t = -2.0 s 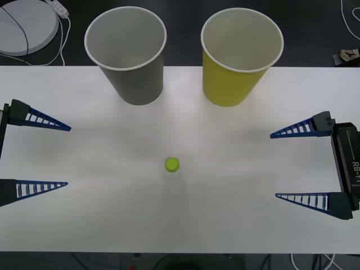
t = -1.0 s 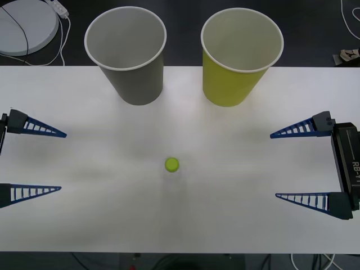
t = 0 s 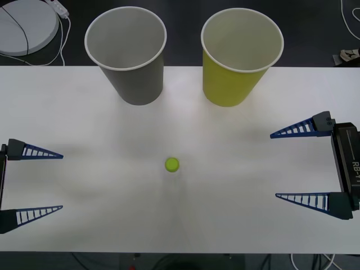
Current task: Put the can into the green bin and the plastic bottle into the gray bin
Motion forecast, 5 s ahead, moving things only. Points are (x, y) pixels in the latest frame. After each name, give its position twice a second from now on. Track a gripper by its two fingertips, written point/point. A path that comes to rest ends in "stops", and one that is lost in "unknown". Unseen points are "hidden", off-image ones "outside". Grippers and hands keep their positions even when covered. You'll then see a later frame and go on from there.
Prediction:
robot's left gripper: (61, 205)/(62, 159) (89, 212)/(86, 168) (109, 216)/(104, 173) (129, 211)/(123, 169) (149, 202)/(139, 161) (164, 194)/(153, 155) (182, 189)/(167, 152) (192, 186)/(176, 149) (191, 181)/(180, 154) (188, 170)/(185, 164) (185, 166)/(182, 160)

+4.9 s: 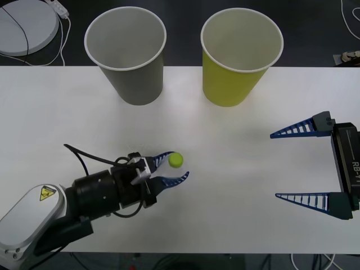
clear plastic bottle with green cap: (173, 169) (163, 166) (144, 167) (110, 166) (79, 152) (48, 137) (29, 120) (13, 102) (6, 73) (3, 39) (10, 18)
robot's left gripper: (186, 168)/(184, 162) (178, 162)/(175, 156) (161, 162)/(158, 155) (129, 161)/(126, 155) (91, 143)/(88, 137) (65, 126)/(60, 121) (48, 109)/(43, 105) (32, 93)/(28, 88) (17, 70)/(13, 65) (12, 27)/(8, 23) outside

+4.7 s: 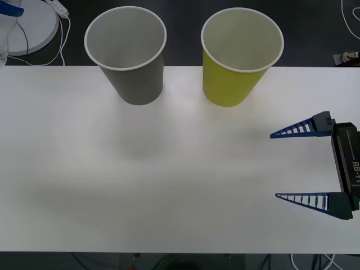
clear plastic bottle with green cap: (2, 24) (17, 13) (36, 4) (68, 2) (91, 2) (104, 3) (115, 8) (138, 41) (145, 58) stops
robot's left gripper: (18, 12)/(13, 7) outside outside outside outside outside outside outside outside (146, 4)/outside (116, 30)/(98, 2)

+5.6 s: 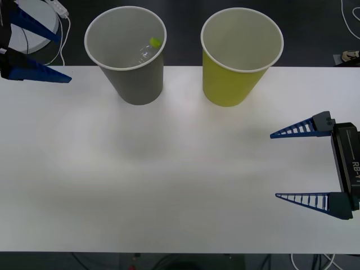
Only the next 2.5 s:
robot's left gripper: (71, 75)/(61, 39) (65, 113)/(56, 72) (52, 145)/(51, 99) (43, 162)/(45, 114) (34, 173)/(40, 123) (32, 180)/(40, 129)

